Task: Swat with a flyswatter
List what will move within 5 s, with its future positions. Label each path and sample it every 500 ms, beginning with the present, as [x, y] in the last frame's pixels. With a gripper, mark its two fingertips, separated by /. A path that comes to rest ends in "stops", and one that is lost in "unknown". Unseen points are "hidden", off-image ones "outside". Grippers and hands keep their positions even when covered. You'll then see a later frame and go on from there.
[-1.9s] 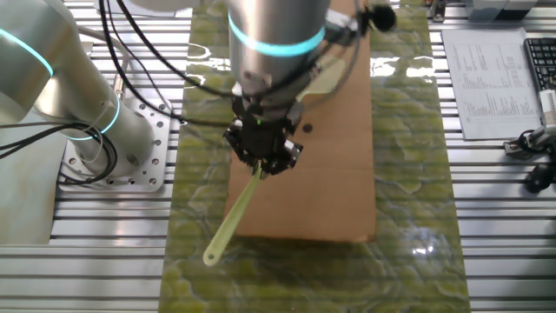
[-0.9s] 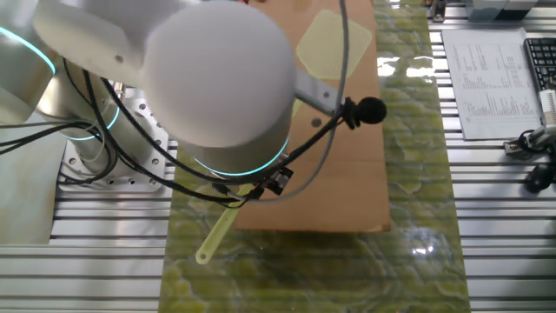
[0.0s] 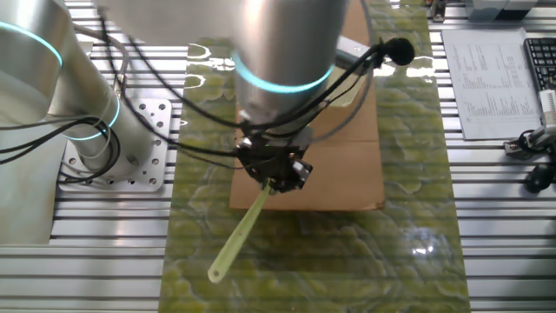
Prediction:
light green flyswatter: [286, 156] [284, 172] [282, 179] [284, 166] [288, 151] [292, 130] [301, 126] [310, 129] [319, 133] [328, 133] [334, 141]
brown cardboard sheet: [306, 98] [301, 99] [299, 98] [299, 101] [301, 110] [302, 144] [308, 139] stops
gripper: [268, 188]/[272, 191] [269, 208]/[274, 209] [269, 197]/[275, 198] [270, 185]/[275, 186] [270, 175]/[275, 178] [266, 152]/[271, 155] [269, 144]/[273, 148] [270, 143]/[273, 147] [273, 144]/[275, 149] [279, 141]/[281, 145] [283, 147]/[284, 152]

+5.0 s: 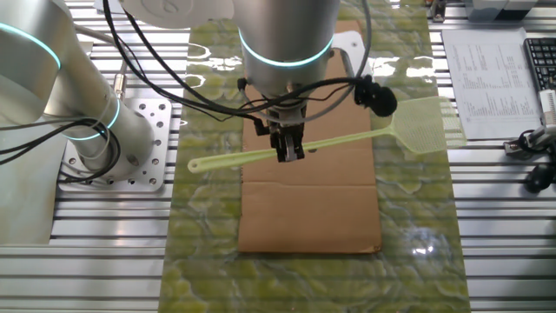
light green flyswatter: [334, 141] [334, 148] [334, 155] [331, 156] [328, 156] [326, 179] stops
gripper: [283, 147]/[284, 152] [283, 153]/[284, 158] [285, 162]/[286, 167] [285, 161]/[286, 166] [284, 162]/[285, 166] [283, 160]/[286, 169] [281, 156]/[284, 174] [280, 160]/[280, 160] [279, 160]/[279, 160] [286, 162]/[286, 162] [302, 160]/[302, 160]

